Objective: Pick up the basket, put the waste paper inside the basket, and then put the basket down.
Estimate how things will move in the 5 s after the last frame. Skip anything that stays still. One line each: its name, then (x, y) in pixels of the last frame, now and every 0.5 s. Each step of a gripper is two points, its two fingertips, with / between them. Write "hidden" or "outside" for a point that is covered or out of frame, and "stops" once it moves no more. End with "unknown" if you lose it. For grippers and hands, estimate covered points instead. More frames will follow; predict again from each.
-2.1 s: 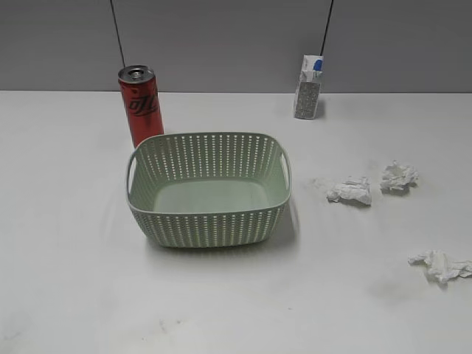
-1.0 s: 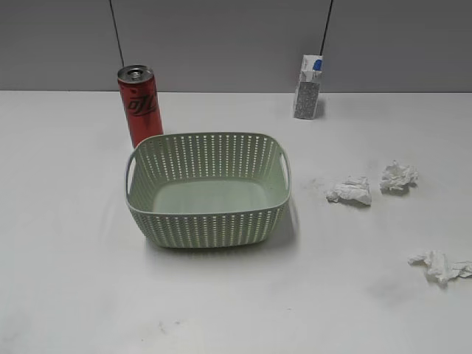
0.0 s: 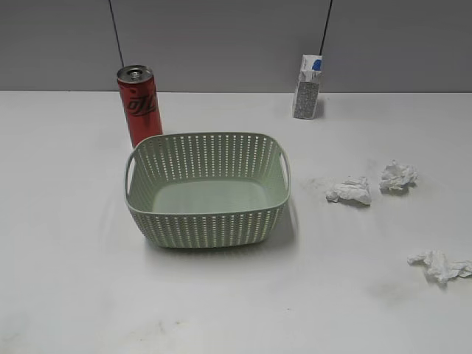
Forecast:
green perforated plastic basket: (208, 190) (208, 190) (208, 190) (208, 190) (208, 190) (205, 188) (191, 176) (181, 158) stops
robot's left gripper: outside outside (95, 144)/(137, 150) (120, 188)/(155, 191) (137, 183)/(149, 183) (140, 193)/(149, 194) (126, 162)/(126, 162) (117, 148)/(117, 148) stops
robot's right gripper: outside outside outside outside outside outside outside outside (367, 174)/(407, 172) (336, 184)/(368, 182) (343, 197)/(358, 196)

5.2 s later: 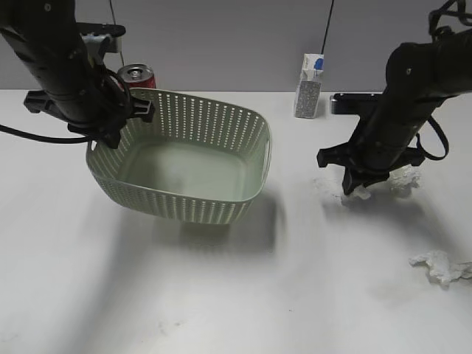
green perforated plastic basket: (179, 156) (180, 155) (180, 156) (179, 157) (178, 157) (178, 157) (179, 157) (181, 155) (183, 153) (186, 151) (187, 149)
crumpled white paper wad: (355, 190) (288, 76) (220, 141) (220, 165) (221, 180) (221, 180) (221, 180) (223, 179) (226, 178) (228, 176) (229, 174)
crumpled white paper ball: (399, 177) (399, 177) (399, 177) (399, 177) (399, 177) (398, 179) (379, 165) (313, 152) (219, 178) (190, 184) (192, 182)
robot's left gripper: (116, 144)/(116, 144) (117, 143)/(117, 143) (117, 144)/(117, 144) (116, 145)/(116, 145) (116, 145)/(116, 145) (116, 145)/(116, 145) (116, 145)/(116, 145) (119, 143)/(119, 143) (121, 142)/(121, 142) (122, 142)/(122, 142) (125, 139)/(125, 139)
robot's right gripper: (347, 192)/(348, 192) (275, 71)/(276, 71) (200, 121)/(229, 113) (267, 95)/(306, 83) (383, 140)/(423, 140) (372, 175)/(409, 177) (393, 186)/(396, 187) (276, 98)/(277, 98) (208, 122)/(241, 110) (322, 86)/(359, 79) (433, 256)/(471, 250)

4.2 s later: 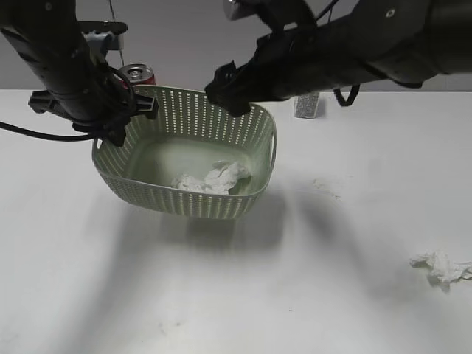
green perforated plastic basket: (184, 152) (186, 150) (188, 149) (188, 148) (188, 148) (188, 148) (188, 149) (189, 150) (204, 148) (244, 156) (256, 173)
crumpled white paper wad: (227, 177) (229, 175) (230, 173) (230, 173) (230, 173) (231, 173) (229, 174) (232, 175) (248, 168) (283, 172) (289, 188)
crumpled white paper ball: (190, 186) (191, 184) (192, 182) (192, 181) (192, 181) (192, 181) (193, 183) (195, 187) (212, 185) (246, 190) (253, 202)
long twisted white paper: (442, 267) (441, 268) (440, 268) (432, 242) (415, 228) (299, 138) (206, 159) (190, 166) (202, 165) (239, 173) (248, 187)
robot's left gripper: (122, 142)/(122, 142) (122, 142)/(122, 142) (125, 139)/(125, 139) (125, 139)/(125, 139) (125, 139)/(125, 139) (125, 139)/(125, 139) (125, 140)/(125, 140) (125, 142)/(125, 142) (140, 140)/(140, 140) (187, 159)/(187, 159) (190, 174)/(195, 174)
robot's right gripper: (214, 95)/(254, 79) (395, 156)/(430, 148) (428, 270)/(465, 264) (415, 260)/(446, 256) (415, 261)/(416, 261) (281, 71)/(282, 71) (190, 126)/(224, 116) (273, 104)/(305, 84) (445, 97)/outside outside outside

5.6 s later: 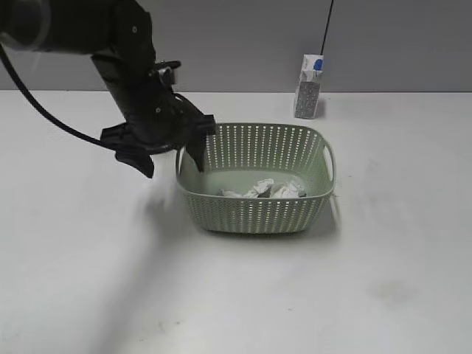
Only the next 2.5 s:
robot's left gripper: (158, 172)/(203, 169) (52, 111)/(100, 117) outside outside outside outside

